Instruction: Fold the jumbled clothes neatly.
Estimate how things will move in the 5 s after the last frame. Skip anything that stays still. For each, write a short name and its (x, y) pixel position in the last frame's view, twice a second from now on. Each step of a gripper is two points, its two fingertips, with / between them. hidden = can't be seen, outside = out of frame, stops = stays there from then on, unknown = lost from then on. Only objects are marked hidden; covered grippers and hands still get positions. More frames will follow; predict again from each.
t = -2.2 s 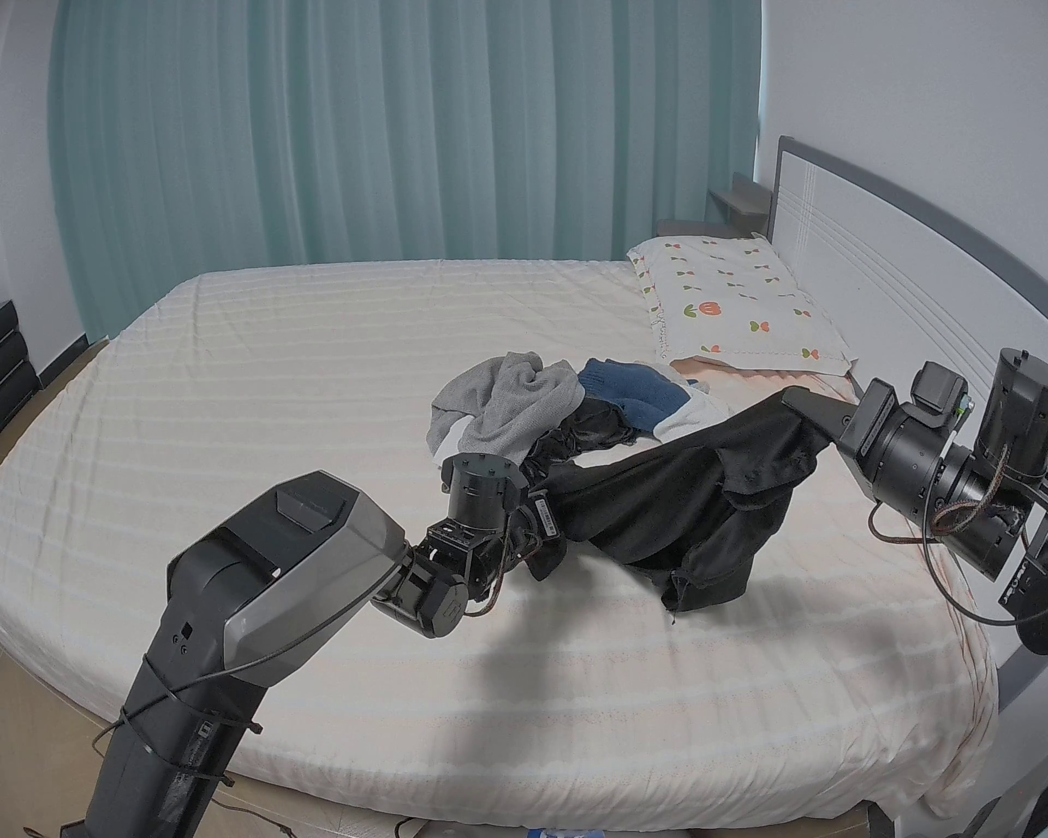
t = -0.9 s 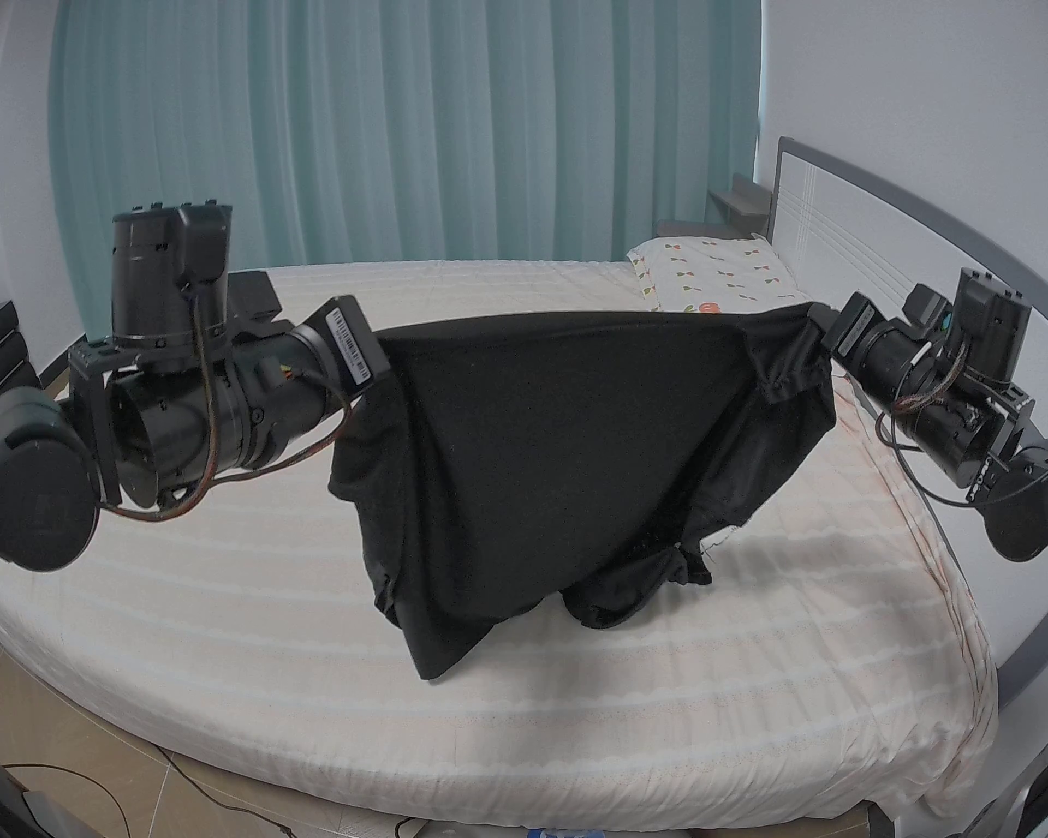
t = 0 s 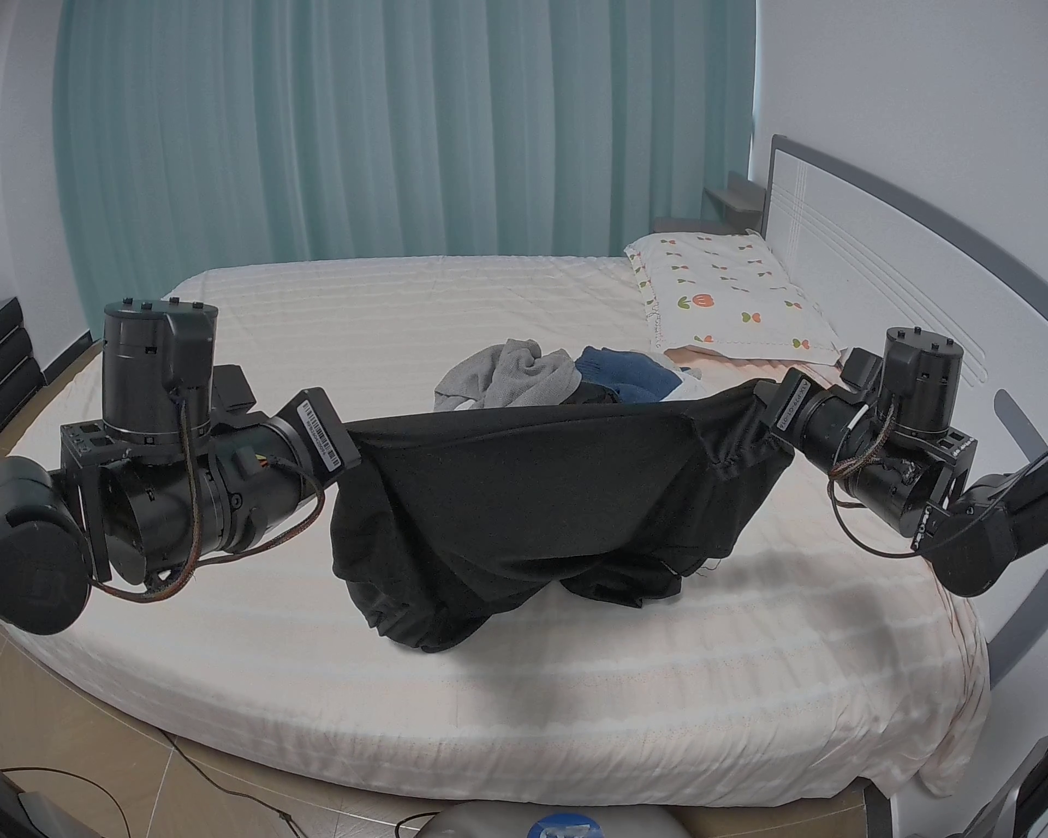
black T-shirt: (549, 499) (549, 491) (553, 483) (548, 484) (539, 485) (535, 490) (532, 502) (537, 506) (558, 470) (558, 486) (558, 502)
robot's left gripper: (354, 440)/(359, 436) (350, 430)/(355, 425) (343, 420)/(348, 416) (333, 413)/(338, 409) (322, 410)/(327, 405) (317, 410)/(321, 405) (315, 428)/(319, 424) (315, 445)/(319, 441) (284, 387)/(289, 382) (260, 313)/(264, 307) (325, 353)/(329, 349)
robot's right gripper: (767, 380)/(771, 383) (763, 375)/(767, 378) (768, 348)/(772, 351) (764, 323)/(768, 327) (758, 310)/(762, 313) (758, 318)/(762, 321) (765, 346)/(768, 350) (807, 378)/(811, 381) (892, 272)/(895, 277) (908, 116)/(911, 122) (806, 179)/(810, 183)

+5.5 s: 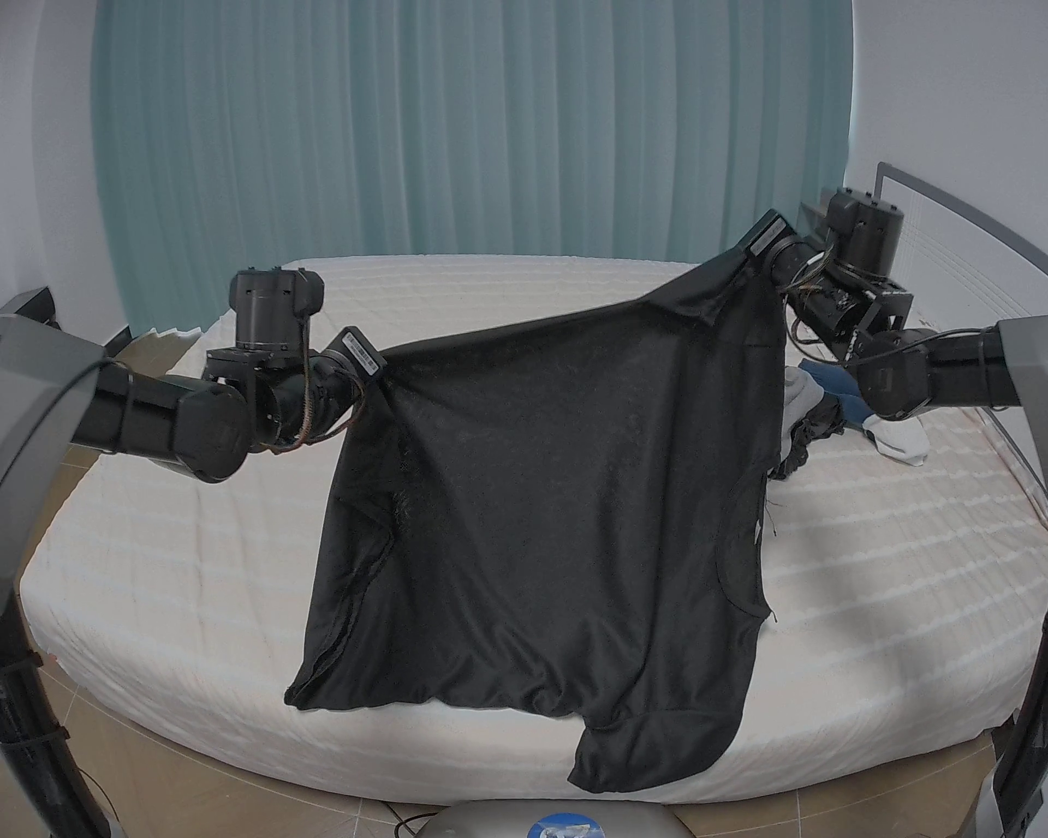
black T-shirt: (558, 519) (560, 592) (555, 620) (555, 620) (555, 620) (555, 620) (555, 620) (546, 615) (536, 611) stops
robot's left gripper: (367, 380)/(371, 377) (405, 448)/(409, 444) (374, 517)/(422, 473) (347, 496)/(390, 447) (392, 524)/(442, 477) (420, 541)/(472, 498) (428, 525)/(450, 505) (387, 467)/(390, 464) (327, 443)/(329, 440) (324, 449)/(326, 446) (324, 454)/(326, 452)
robot's right gripper: (755, 241)/(759, 244) (710, 354)/(714, 358) (682, 438)/(734, 469) (714, 489)/(765, 518) (747, 508)/(797, 540) (746, 514)/(797, 545) (745, 513)/(796, 544) (743, 512)/(794, 544) (728, 508)/(778, 540) (704, 498)/(752, 528) (718, 494)/(721, 496)

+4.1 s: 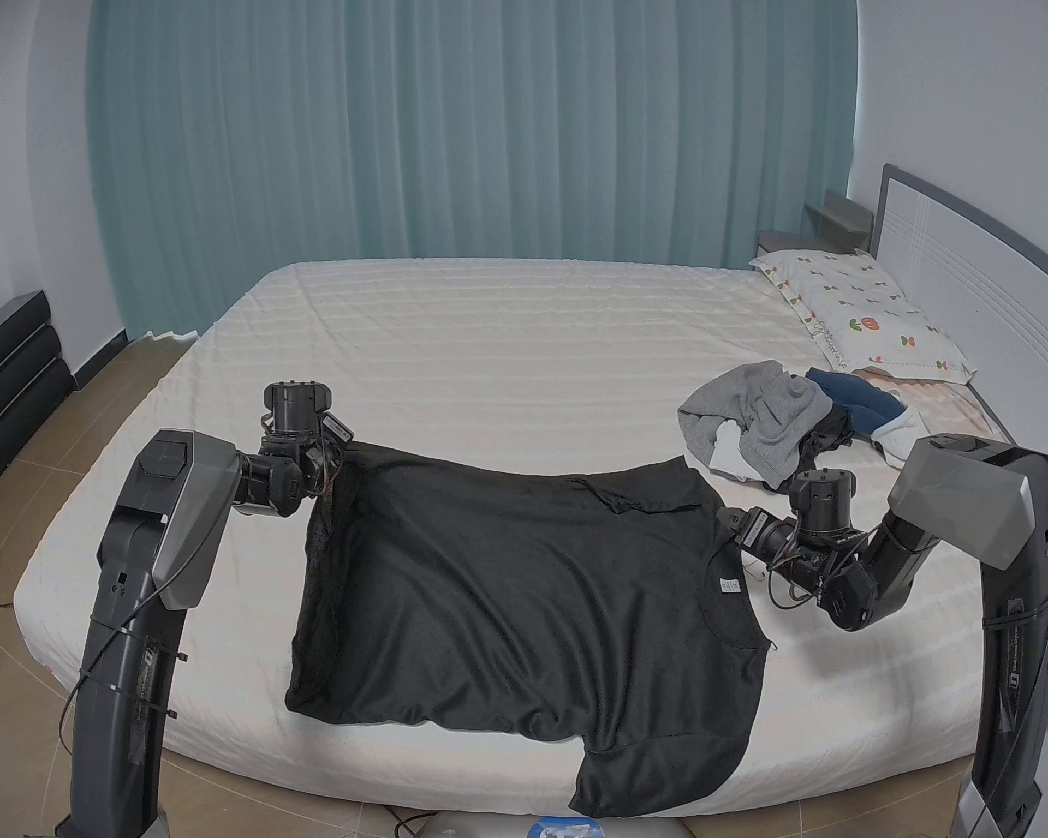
black T-shirt: (534, 610) (534, 610) (538, 607) (542, 600) (543, 596) (542, 597) (542, 597) (542, 597) (542, 565) stops
robot's left gripper: (326, 445)/(328, 442) (323, 449)/(325, 447) (324, 455)/(326, 452) (326, 452)/(329, 449) (311, 486)/(349, 441) (290, 502)/(330, 451) (264, 573)/(310, 519) (255, 635)/(305, 585) (261, 658)/(313, 611) (268, 656)/(320, 609) (274, 648)/(325, 600)
robot's right gripper: (724, 504)/(774, 536) (701, 502)/(745, 529) (723, 471)/(726, 474) (734, 446)/(738, 448) (713, 463)/(759, 493) (749, 485)/(795, 517) (785, 536)/(835, 565) (809, 603)/(859, 623) (821, 604)/(871, 624) (805, 607)/(856, 626) (739, 613)/(793, 635)

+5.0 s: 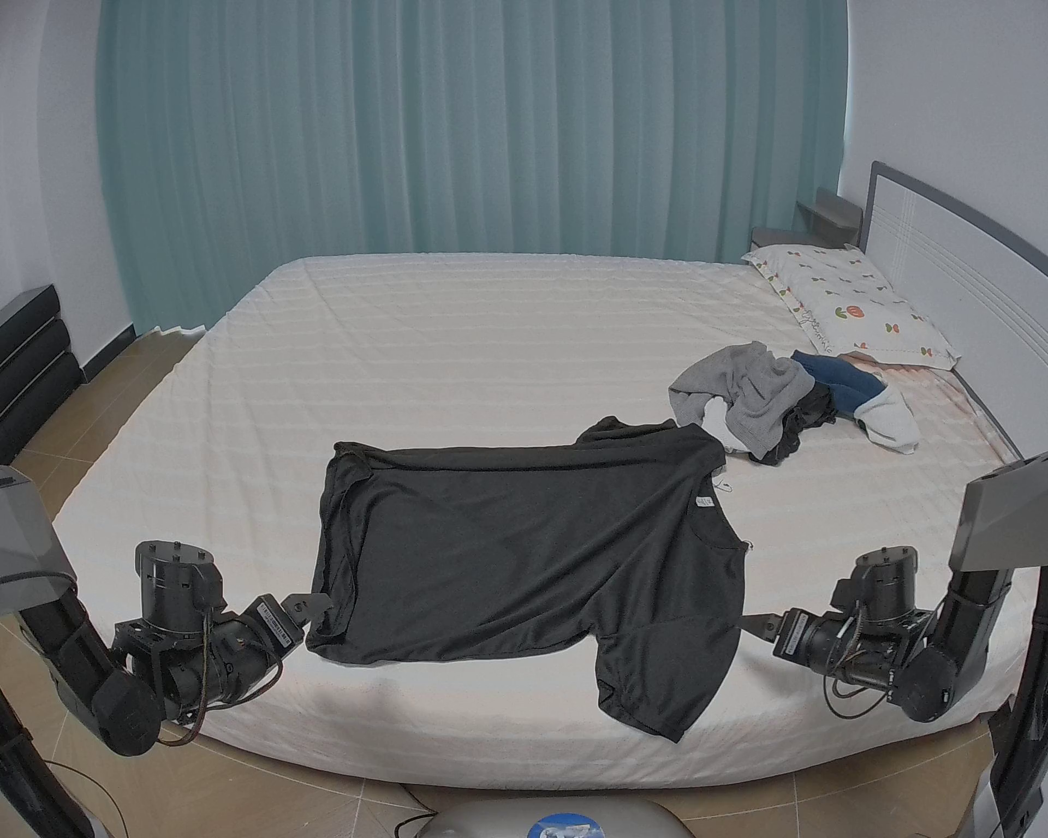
black T-shirt: (542, 557) (542, 557) (546, 559) (558, 564) (566, 566) stops
robot's left gripper: (274, 648)/(325, 600) (271, 650)/(322, 601) (271, 653)/(322, 605) (283, 657)/(335, 612) (330, 639)/(388, 602) (342, 629)/(348, 627) (296, 649)/(300, 647) (281, 629)/(298, 621) (313, 565)/(373, 532) (358, 552)/(413, 514) (356, 565)/(414, 532)
robot's right gripper: (739, 613)/(793, 635) (698, 606)/(754, 627) (729, 623)/(733, 624) (778, 657)/(781, 658) (781, 661)/(785, 662) (779, 663)/(783, 664) stops

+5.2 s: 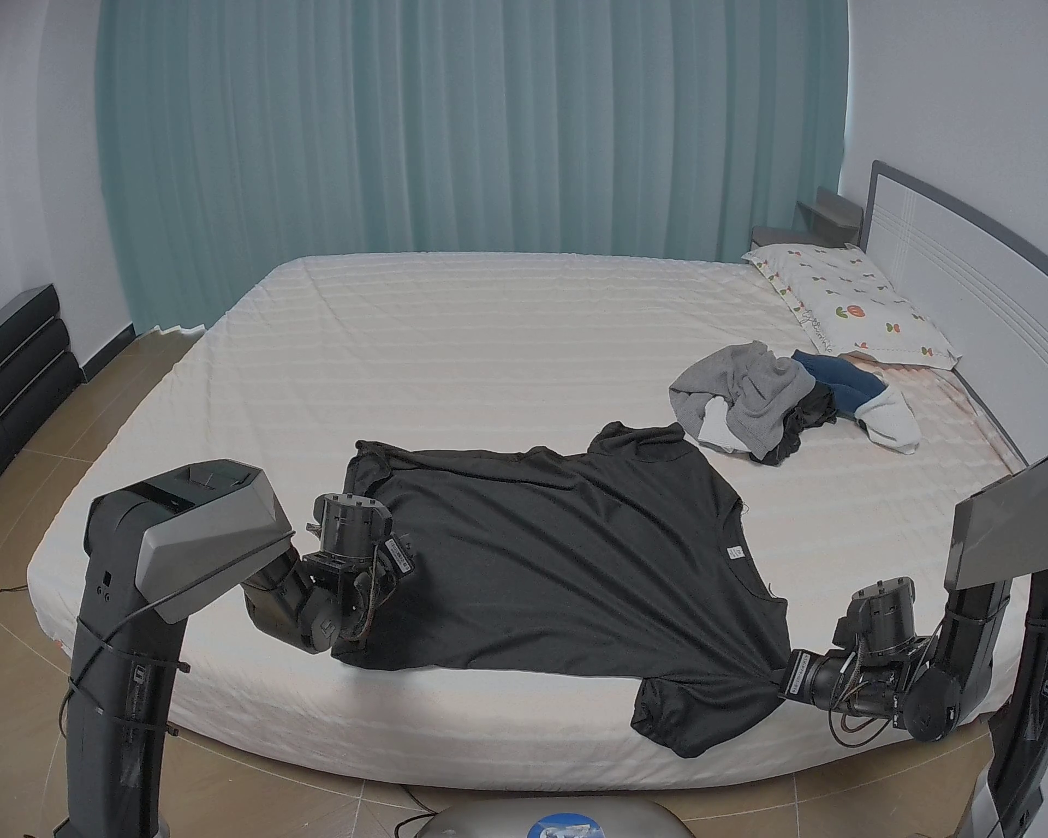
black T-shirt: (568, 568) (567, 568) (563, 570) (562, 570) (562, 570) (562, 570) (558, 572) (552, 576) (552, 576) (552, 584) (548, 595)
robot's left gripper: (359, 568)/(404, 543) (340, 564)/(343, 562) (308, 552)/(312, 550) (291, 570)/(341, 532) (319, 623)/(384, 598) (323, 638)/(356, 630) (297, 645)/(301, 644) (274, 660)/(277, 659) (272, 659)/(275, 658) (266, 663)/(270, 662) (267, 700)/(270, 699)
robot's right gripper: (776, 669)/(779, 670) (778, 670)/(782, 671) (778, 668)/(782, 670) (780, 667)/(784, 669) (752, 660)/(807, 678) (752, 661)/(807, 680) (752, 671)/(807, 689) (739, 690)/(795, 704) (743, 695)/(758, 698) (784, 718)/(787, 719) (782, 724)/(785, 724)

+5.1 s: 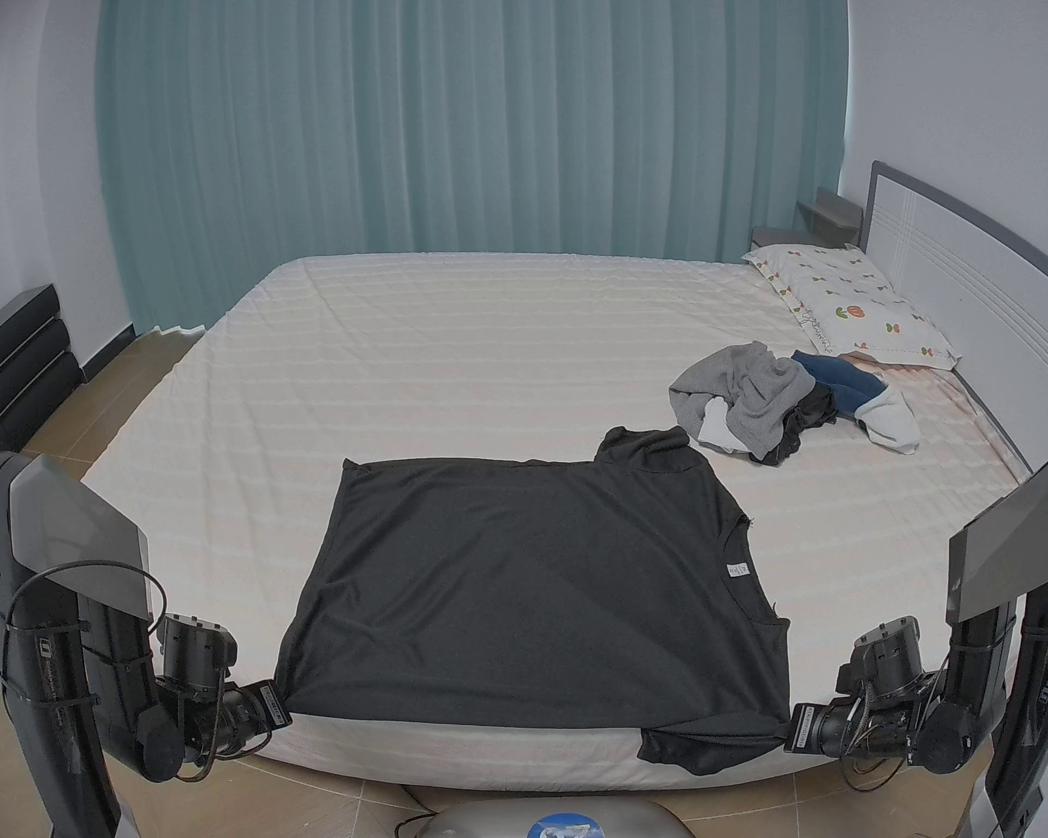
black T-shirt: (547, 597) (547, 598) (550, 599) (560, 603) (570, 625) (570, 650) (570, 653) (570, 653) (570, 653) (565, 646) (553, 644)
robot's left gripper: (271, 702)/(275, 701) (245, 699)/(304, 674) (238, 681)/(290, 647) (236, 672)/(287, 636) (249, 646)/(300, 610) (272, 567)/(322, 528) (313, 508)/(361, 470) (334, 524)/(379, 487) (355, 512)/(379, 493) (340, 458)/(343, 456) (322, 451)/(324, 449)
robot's right gripper: (778, 724)/(785, 724) (747, 701)/(805, 711) (748, 696)/(806, 708) (750, 688)/(807, 702) (750, 675)/(806, 690) (750, 675)/(806, 691) (759, 671)/(813, 689) (763, 667)/(816, 687) (761, 668)/(814, 688) (761, 663)/(814, 684) (762, 652)/(813, 675)

